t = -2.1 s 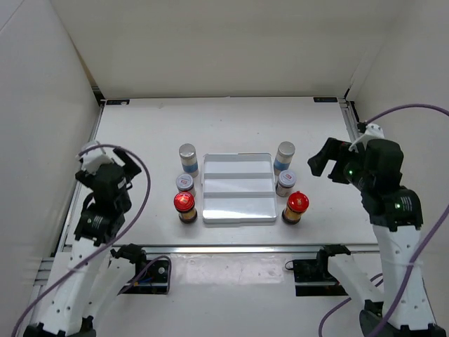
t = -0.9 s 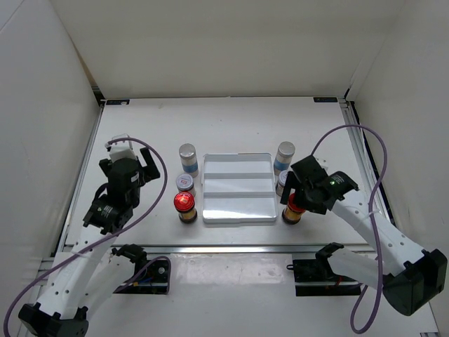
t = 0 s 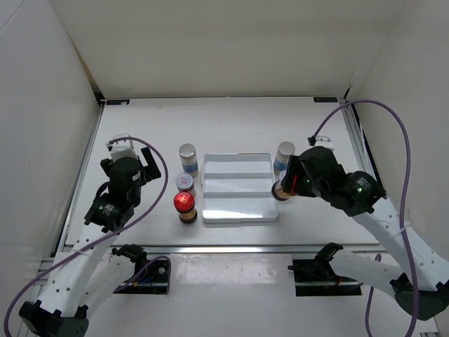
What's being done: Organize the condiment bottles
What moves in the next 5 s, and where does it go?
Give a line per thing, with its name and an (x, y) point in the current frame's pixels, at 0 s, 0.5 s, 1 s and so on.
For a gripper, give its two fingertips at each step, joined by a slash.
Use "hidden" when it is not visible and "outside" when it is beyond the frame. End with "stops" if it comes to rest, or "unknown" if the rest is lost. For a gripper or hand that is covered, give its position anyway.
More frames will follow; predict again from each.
red-lidded sauce jar: (288, 186) (270, 199) stops
red-lidded sauce jar: (185, 207) (185, 207) (185, 207) (185, 207) (185, 207) (184, 207) (184, 200) (195, 191) (210, 200) stops
robot's left gripper: (126, 168)/(152, 161) (126, 168)/(152, 160) (142, 168)/(167, 165) (168, 183)/(191, 186) (173, 194)/(196, 197) (177, 197)/(195, 199) (173, 186)/(191, 187) (190, 178)/(208, 179) (203, 187)/(221, 190) (206, 184)/(229, 188) (182, 153)/(208, 160)
robot's right gripper: (283, 183)/(303, 185) (262, 195)/(282, 193) (257, 197)/(283, 196) (277, 176)/(305, 175) (279, 182)/(307, 181) (283, 182)/(311, 181) (286, 182)/(315, 182) (289, 183)/(318, 182) (294, 186)/(324, 185) (291, 188)/(320, 187) (280, 186)/(305, 187)

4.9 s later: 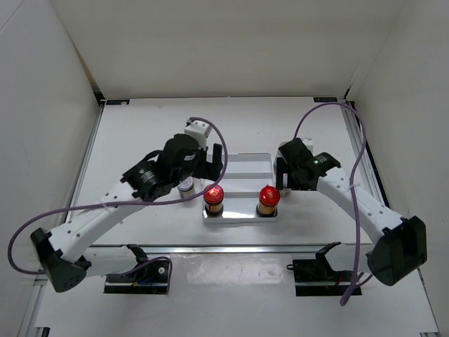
small white-lidded jar: (286, 183) (286, 183) (286, 180) (286, 176) (287, 175) (287, 173) (271, 176) (264, 179) stops
robot's left gripper: (196, 157)/(221, 164) (157, 170)/(182, 176) (158, 167)/(183, 173) (158, 167)/(183, 172) (158, 167)/(184, 173) (159, 167)/(184, 173) (160, 167)/(185, 173) (164, 170)/(188, 177) (173, 175)/(196, 183) (173, 180)/(195, 186) (177, 181)/(194, 186)
robot's right gripper: (283, 186)/(309, 187) (277, 185)/(301, 185) (288, 181)/(288, 181) (275, 171)/(298, 172) (282, 169)/(298, 170) (282, 167)/(298, 169) (263, 168)/(279, 167) (255, 175)/(274, 173) (256, 161)/(281, 159) (263, 171)/(288, 169) (268, 175)/(294, 171)

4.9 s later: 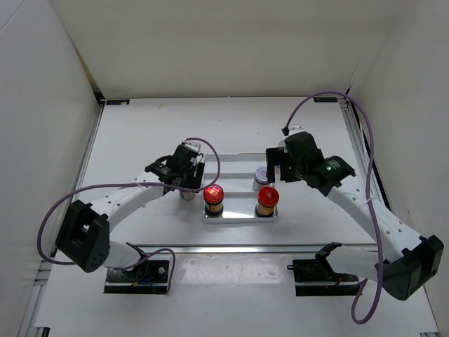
small white-lidded jar: (186, 187) (187, 185) (188, 176) (208, 172) (214, 173) (215, 177) stops
silver-capped shaker with blue label: (283, 158) (283, 158) (283, 158) (283, 158) (283, 158) (283, 158) (283, 158) (283, 158) (283, 158) (283, 156) (266, 143)
robot's left gripper: (176, 181)/(195, 186) (177, 181)/(193, 186) (177, 167)/(194, 171) (197, 164)/(214, 169) (204, 165)/(221, 169) (207, 168)/(224, 173) (205, 174)/(221, 179) (204, 161)/(226, 169) (175, 137)/(200, 144) (162, 146)/(187, 152) (163, 147)/(188, 153)
robot's right gripper: (267, 174)/(293, 171) (270, 175)/(295, 171) (271, 176)/(297, 172) (275, 177)/(301, 174) (278, 179)/(304, 175) (278, 178)/(304, 175) (278, 180)/(305, 177) (279, 170)/(306, 169) (280, 146)/(303, 148) (277, 152)/(293, 153) (260, 142)/(276, 141)

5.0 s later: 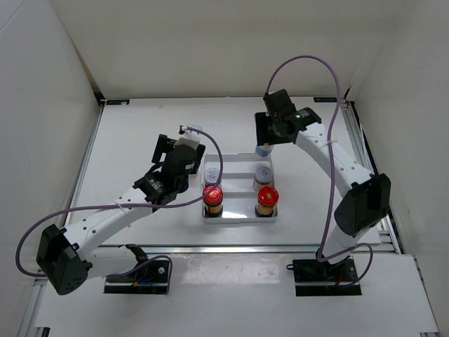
silver-capped shaker with blue label: (266, 143) (263, 154) stops
silver-capped shaker with blue label: (189, 160) (189, 160) (189, 160) (189, 160) (188, 160) (206, 143) (213, 147) (215, 146) (215, 145) (216, 153) (217, 157)
robot's left gripper: (163, 147)/(188, 153) (163, 147)/(188, 154) (166, 147)/(191, 153) (169, 144)/(193, 146) (177, 150)/(193, 151) (192, 134)/(209, 136) (203, 138)/(219, 141) (204, 136)/(221, 139) (206, 134)/(223, 136) (207, 149)/(223, 152) (204, 147)/(226, 151)
robot's right gripper: (260, 142)/(276, 141) (256, 154)/(272, 152) (265, 137)/(291, 136) (289, 165)/(318, 163) (293, 168)/(322, 166) (291, 170)/(319, 167) (291, 171)/(319, 169) stops

